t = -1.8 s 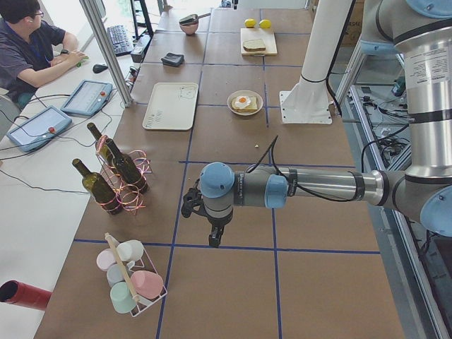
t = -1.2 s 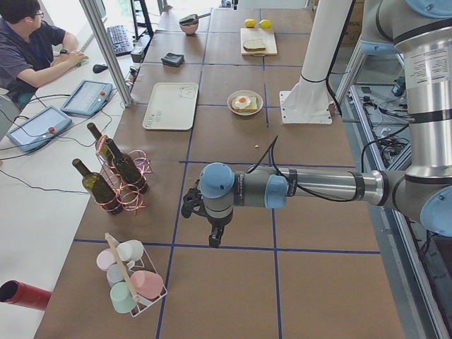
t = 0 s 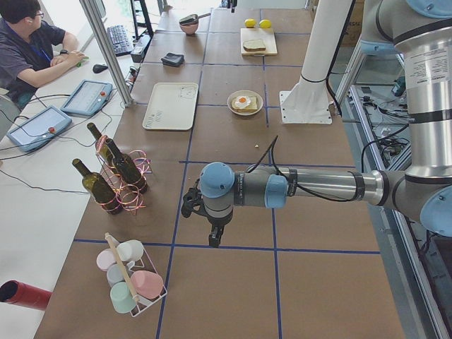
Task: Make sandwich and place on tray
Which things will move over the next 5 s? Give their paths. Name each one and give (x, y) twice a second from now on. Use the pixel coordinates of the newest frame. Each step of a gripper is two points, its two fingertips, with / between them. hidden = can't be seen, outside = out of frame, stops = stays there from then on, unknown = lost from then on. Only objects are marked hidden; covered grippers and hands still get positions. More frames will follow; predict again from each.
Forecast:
plain bread slice: (254, 45) (254, 45) (254, 45) (254, 45) (254, 45) (254, 45) (254, 45) (255, 45) (256, 45) (248, 52) (241, 59)
robot's right gripper: (234, 15)/(230, 11) (237, 22)/(234, 20) (245, 33)/(242, 30) (249, 40)/(247, 37) (251, 43)/(249, 41) (251, 44)/(250, 42) (251, 44)/(250, 43) (251, 44)/(251, 43) (252, 40)/(252, 40) (250, 33)/(250, 33) (237, 39)/(236, 39)

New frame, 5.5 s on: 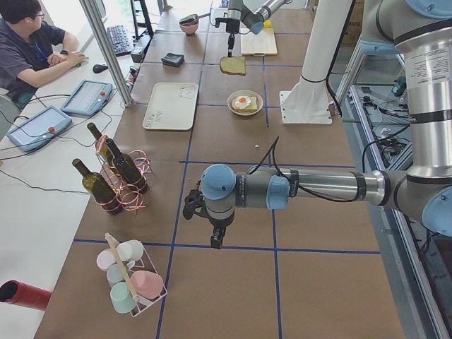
plain bread slice: (233, 66) (239, 81) (245, 96) stops
robot's left gripper: (219, 243)/(226, 218) (218, 243)/(225, 218) (218, 243)/(225, 218) (218, 243)/(225, 219) (218, 243)/(225, 219) (218, 243)/(225, 218) (217, 240)/(224, 216) (206, 239)/(217, 216) (192, 234)/(206, 213) (185, 225)/(201, 206) (188, 206)/(200, 186)
robot's right gripper: (230, 58)/(230, 58) (239, 80)/(238, 80) (242, 89)/(242, 89) (242, 91)/(242, 91) (242, 91)/(242, 91) (240, 92)/(240, 91) (233, 81)/(233, 76) (223, 65)/(221, 58) (218, 43)/(214, 36) (228, 18)/(223, 12) (243, 9)/(240, 2)

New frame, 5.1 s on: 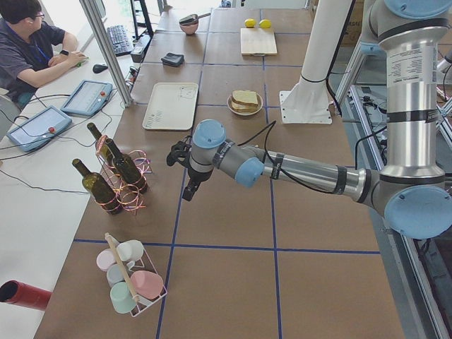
plain bread slice: (244, 97) (244, 97) (244, 97) (244, 97) (244, 97) (244, 97) (244, 97) (244, 97) (245, 95) (230, 91) (206, 91)
round white plate: (245, 103) (245, 103) (245, 103) (245, 103) (245, 103) (245, 103) (245, 103) (245, 103) (246, 101) (231, 96) (206, 96)
bread slice with fried egg: (244, 103) (244, 103) (244, 103) (244, 103) hidden (244, 103) (244, 103) (244, 103) (245, 101) (230, 96) (206, 96)
robot's left gripper: (189, 199)/(201, 180) (186, 157)/(198, 141) (194, 134)/(206, 120) (220, 125)/(225, 109) (235, 123)/(235, 109) (244, 120)/(243, 110) (246, 120)/(245, 111) (248, 118)/(248, 114) (248, 113)/(248, 112) (236, 104)/(236, 104) (206, 96)/(206, 96)

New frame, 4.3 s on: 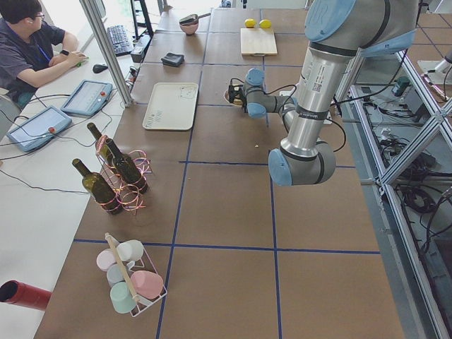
plain bread slice: (241, 90) (217, 91) (193, 91) (169, 91) (169, 93) stops
round white plate: (242, 95) (218, 96) (194, 96) (169, 97) (169, 99) stops
bread slice with fried egg: (241, 96) (217, 96) (193, 97) (169, 97) (169, 99) stops
robot's left gripper: (244, 109)/(244, 108) (221, 99)/(221, 98) (188, 96)/(188, 95) (169, 107)/(170, 107) (167, 109)/(168, 104) (165, 113)/(169, 99) (177, 114)/(185, 101) (183, 148)/(192, 132) (193, 201)/(201, 180) (212, 240)/(218, 215) (209, 252)/(214, 226)

